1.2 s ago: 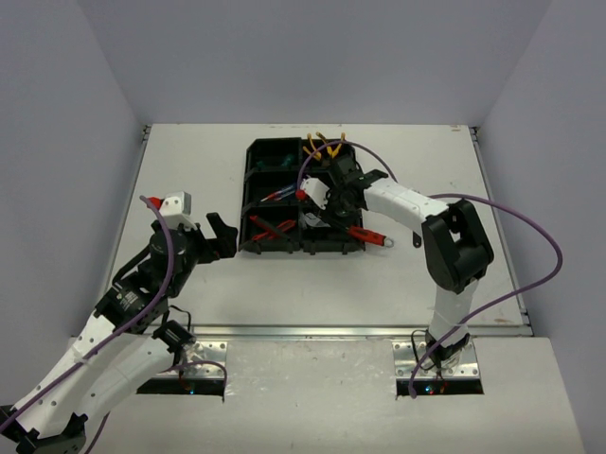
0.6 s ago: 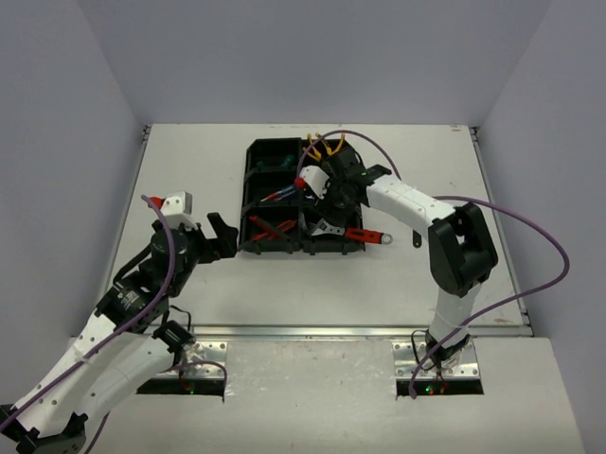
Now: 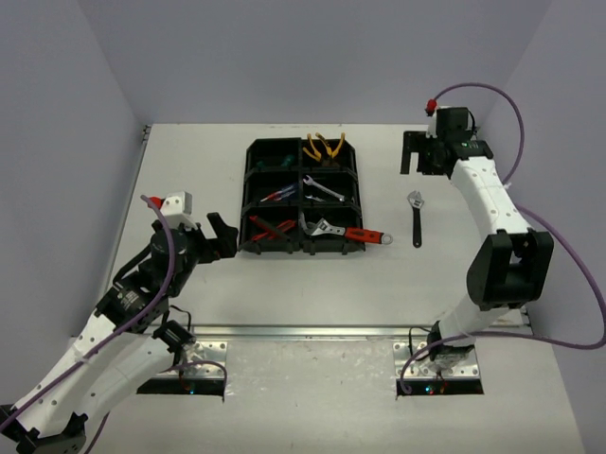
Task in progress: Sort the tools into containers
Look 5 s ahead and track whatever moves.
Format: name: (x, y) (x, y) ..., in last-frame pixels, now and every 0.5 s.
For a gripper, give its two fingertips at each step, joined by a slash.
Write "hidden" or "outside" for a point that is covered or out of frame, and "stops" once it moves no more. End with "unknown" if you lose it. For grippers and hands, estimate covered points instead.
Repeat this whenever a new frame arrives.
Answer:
black-handled adjustable wrench: (417, 218) (417, 218) (415, 213) (412, 202) (365, 184) (342, 212) (337, 225) (337, 229) stops
robot's left gripper: (200, 232)/(236, 230) (200, 232)/(235, 230) (200, 232)/(236, 230) (201, 232)/(236, 230) (202, 232)/(237, 231) (202, 232)/(237, 231) (202, 232)/(237, 231) (184, 230)/(220, 223) (149, 241)/(183, 223) (140, 246)/(171, 225) (144, 245)/(176, 225)
robot's right gripper: (403, 169)/(436, 170) (411, 217)/(429, 220) (417, 221)/(417, 221) (417, 195)/(419, 196) (373, 188)/(375, 188) (347, 214)/(348, 213) (340, 229)/(352, 201) (369, 198)/(404, 184) (437, 231)/(479, 229) (432, 252)/(472, 253) (430, 252)/(471, 253)

